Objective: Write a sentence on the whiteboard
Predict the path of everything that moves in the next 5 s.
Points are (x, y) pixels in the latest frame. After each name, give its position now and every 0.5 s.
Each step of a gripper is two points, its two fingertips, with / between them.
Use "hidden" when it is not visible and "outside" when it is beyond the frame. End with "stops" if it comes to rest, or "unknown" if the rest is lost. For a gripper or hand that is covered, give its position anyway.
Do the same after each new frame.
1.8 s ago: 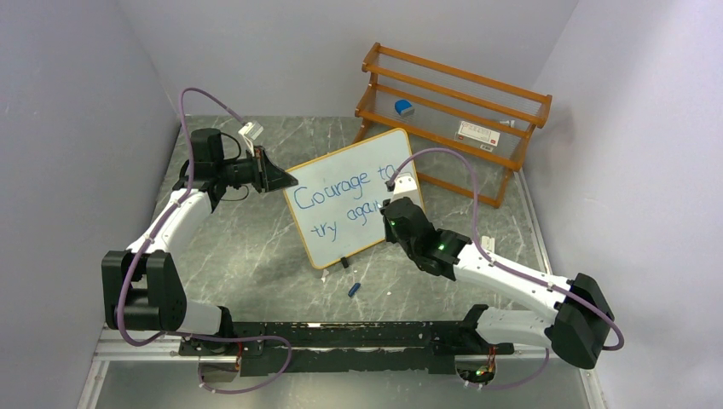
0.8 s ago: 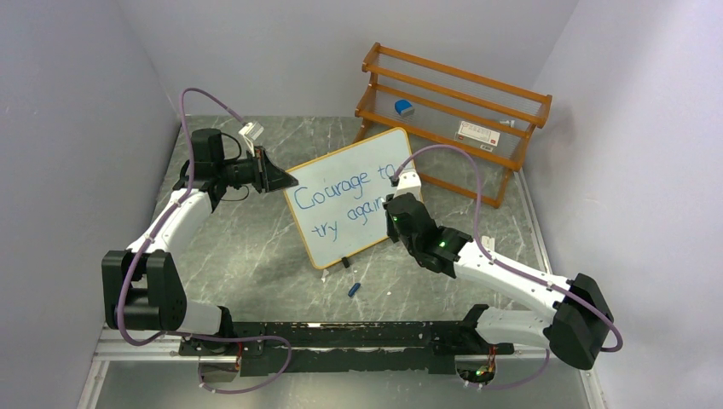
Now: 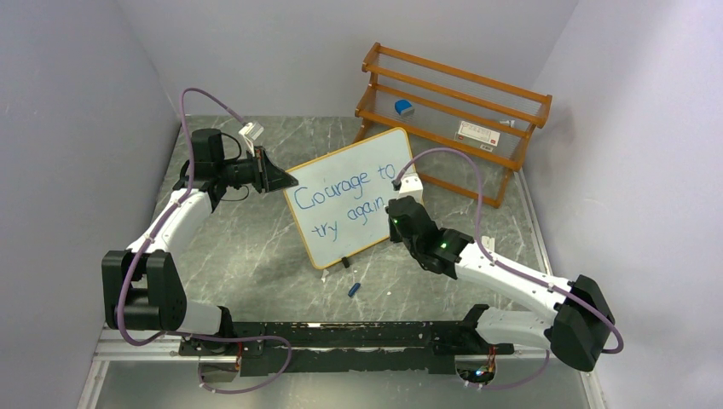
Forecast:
white marker pen: (392, 210) (396, 212) (400, 210) (399, 209) (407, 208) (417, 206) (431, 207) (439, 210) (444, 211) stops
robot's left gripper: (297, 182)/(298, 183) (297, 182)/(298, 182) (297, 182)/(298, 182) (297, 182)/(298, 182) (297, 182)/(298, 182) (291, 178)/(299, 182) (270, 167)/(290, 173) (295, 214)/(318, 224) (328, 268)/(348, 282) (346, 281)/(360, 293) (350, 282)/(360, 290)
robot's right gripper: (392, 218)/(395, 218) (396, 220)/(399, 219) (398, 217)/(401, 216) (397, 216)/(400, 215) (405, 213)/(408, 213) (416, 209)/(419, 209) (429, 205)/(432, 205) (438, 208)/(441, 208) (442, 209)/(446, 209) stops

